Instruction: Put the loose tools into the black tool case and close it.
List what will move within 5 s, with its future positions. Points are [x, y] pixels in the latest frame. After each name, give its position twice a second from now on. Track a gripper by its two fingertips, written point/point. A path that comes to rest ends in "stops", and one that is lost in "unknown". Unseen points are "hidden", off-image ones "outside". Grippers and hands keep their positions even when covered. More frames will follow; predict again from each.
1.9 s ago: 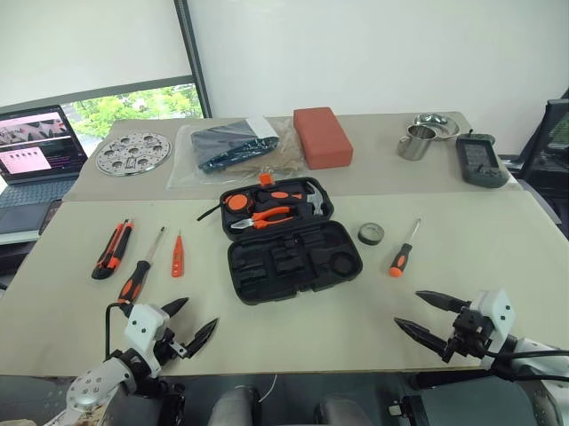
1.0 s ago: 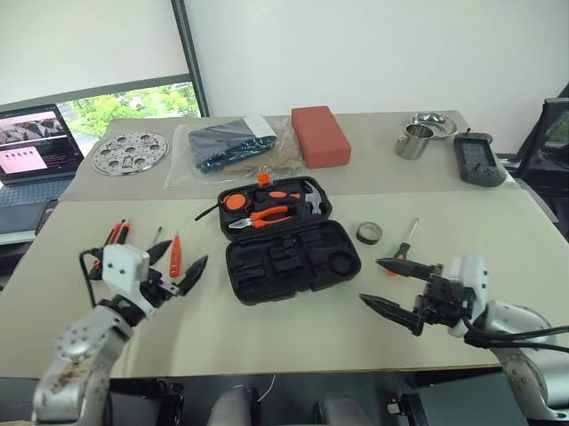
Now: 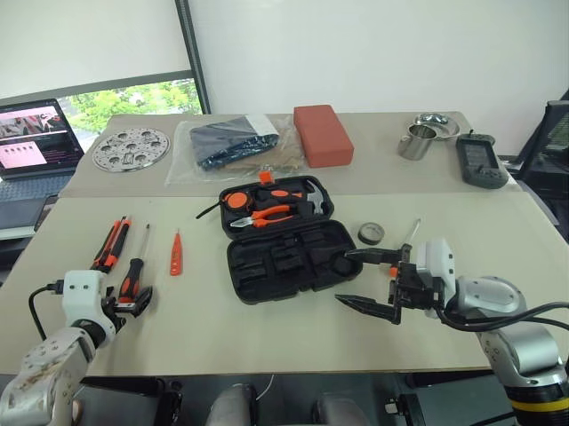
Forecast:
black and orange screwdriver: [134, 269] [138, 261] [189, 253] [241, 245] [272, 239] [270, 237] stops
left gripper: [96, 283]/[151, 287] [122, 276]/[142, 276] [172, 260]/[185, 266] [222, 243]/[228, 256] [252, 233]/[253, 250] [252, 231]/[251, 254] [252, 230]/[250, 257] [270, 226]/[268, 239] [274, 227]/[273, 235] [276, 225]/[274, 234] [278, 224]/[275, 234]
right gripper: [344, 255]/[334, 296] [342, 250]/[332, 291] [362, 246]/[346, 283] [381, 241]/[361, 275] [393, 239]/[370, 271] [392, 238]/[369, 270] [392, 237]/[368, 270] [390, 238]/[367, 271] [390, 242]/[366, 274] stops

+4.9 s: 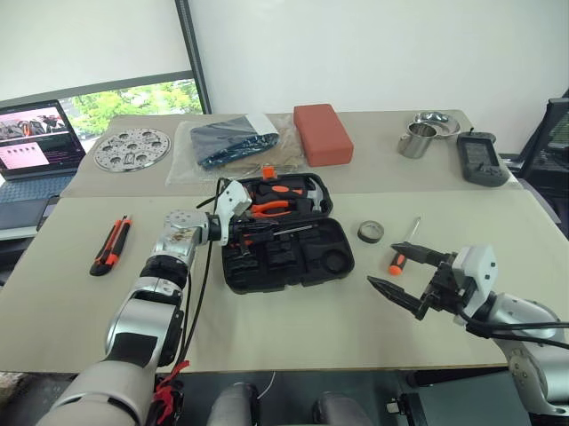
black and orange screwdriver: [404, 250] [404, 250] [404, 250] [404, 250] [404, 249] [405, 248] [355, 229] [310, 234] [297, 240] stops
left gripper: [278, 223]/[275, 233] [278, 227]/[275, 234] [277, 231]/[274, 236] [276, 230]/[274, 236] [274, 221]/[271, 241] [270, 208]/[268, 249] [253, 206]/[254, 246] [225, 224]/[233, 262] [208, 232]/[221, 269] [205, 227]/[219, 263] [206, 223]/[221, 258]
right gripper: [390, 246]/[367, 277] [390, 247]/[367, 278] [390, 249]/[366, 280] [397, 245]/[371, 273] [405, 247]/[380, 265] [412, 257]/[391, 261] [369, 232]/[356, 242] [327, 225]/[323, 242] [315, 225]/[315, 245] [308, 221]/[310, 242] [305, 219]/[309, 244]

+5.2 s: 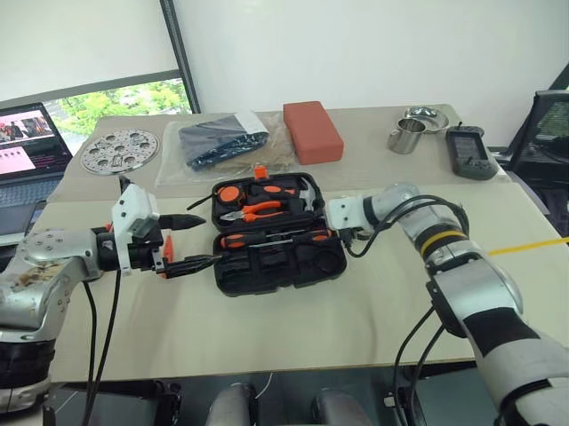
orange voltage tester: [167, 256] [167, 256] [167, 256] [167, 256] [167, 256] [168, 255] [171, 254] [172, 253] [172, 253] [174, 252] [175, 215]
left gripper: [207, 221]/[222, 256] [213, 218]/[229, 255] [215, 220]/[230, 255] [214, 222]/[229, 256] [209, 226]/[225, 258] [188, 233]/[214, 257] [154, 241]/[201, 251] [140, 248]/[195, 248] [149, 256]/[196, 255] [165, 257]/[184, 256] [165, 222]/[182, 222]
right gripper: [303, 218]/[309, 244] [313, 193]/[307, 217] [290, 214]/[296, 220] [285, 234]/[288, 238] [284, 235]/[287, 239] [292, 234]/[293, 246] [306, 228]/[303, 259] [316, 224]/[310, 265] [325, 219]/[317, 258] [326, 219]/[317, 258] [347, 211]/[332, 249]

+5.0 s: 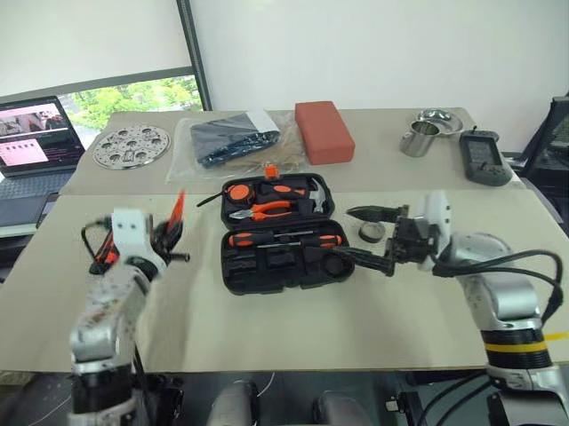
orange voltage tester: [175, 215] [256, 224] [262, 250] [261, 252] [257, 253] stops
left gripper: [165, 222]/[182, 222] [243, 218]/[245, 234] [247, 241]/[249, 256] [250, 241]/[252, 259] [253, 226]/[255, 253] [251, 219]/[254, 241] [252, 242]/[250, 250] [257, 241]/[255, 247] [262, 241]/[260, 246] [257, 252]/[256, 256] [260, 245]/[258, 249]
right gripper: [347, 211]/[332, 249] [356, 215]/[343, 251] [361, 229]/[348, 266] [360, 231]/[347, 267] stops

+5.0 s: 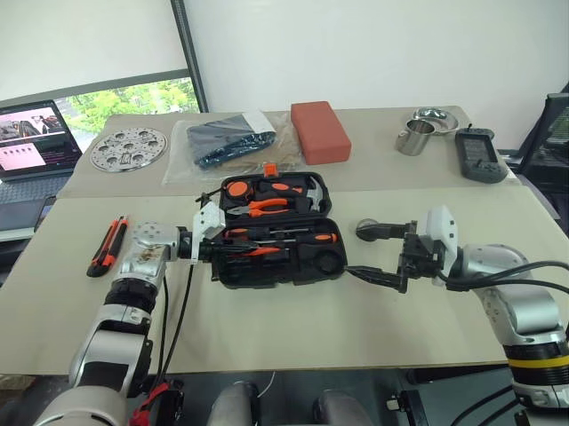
orange and black utility knife: [107, 248] [107, 248] [107, 248] [107, 248] [107, 248] [107, 248] [106, 249] [137, 226] [214, 214] [268, 262] [267, 267]
left gripper: [260, 245]/[258, 249] [258, 247]/[256, 251] [258, 247]/[256, 251] [252, 241]/[251, 246] [216, 225]/[220, 229] [125, 232]/[154, 238] [84, 244]/[119, 247] [129, 222]/[150, 230] [206, 208]/[220, 225] [261, 253]/[265, 274] [263, 253]/[267, 278]
right gripper: [357, 232]/[344, 268] [358, 232]/[346, 269] [358, 232]/[347, 269] [356, 227]/[345, 264] [343, 222]/[332, 260] [316, 221]/[309, 259] [301, 220]/[296, 259] [309, 219]/[302, 259] [326, 221]/[317, 261] [344, 229]/[332, 269] [343, 224]/[332, 264]

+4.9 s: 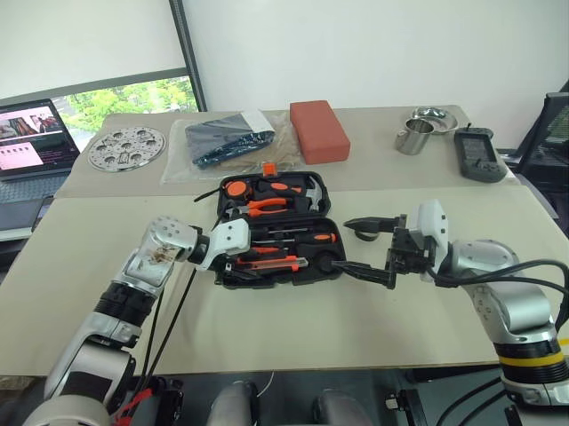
black tape roll: [367, 230] [367, 230] [367, 230] [367, 230] [367, 230] [367, 230] [367, 230] [367, 230] [372, 230] [370, 223] [347, 240]
left gripper: [260, 256]/[264, 278] [276, 241]/[276, 280] [276, 252]/[275, 263] [279, 259]/[277, 263] [276, 264]/[275, 268] [277, 268]/[275, 272] [281, 268]/[279, 273] [280, 241]/[283, 250] [260, 227]/[266, 256] [255, 224]/[262, 264] [263, 225]/[268, 268]
right gripper: [343, 224]/[332, 264] [343, 224]/[332, 264] [343, 226]/[331, 265] [345, 227]/[333, 266] [346, 229]/[334, 268] [347, 231]/[335, 270] [350, 230]/[337, 269] [368, 223]/[351, 253] [373, 220]/[359, 247] [366, 214]/[357, 239] [342, 231]/[341, 255]

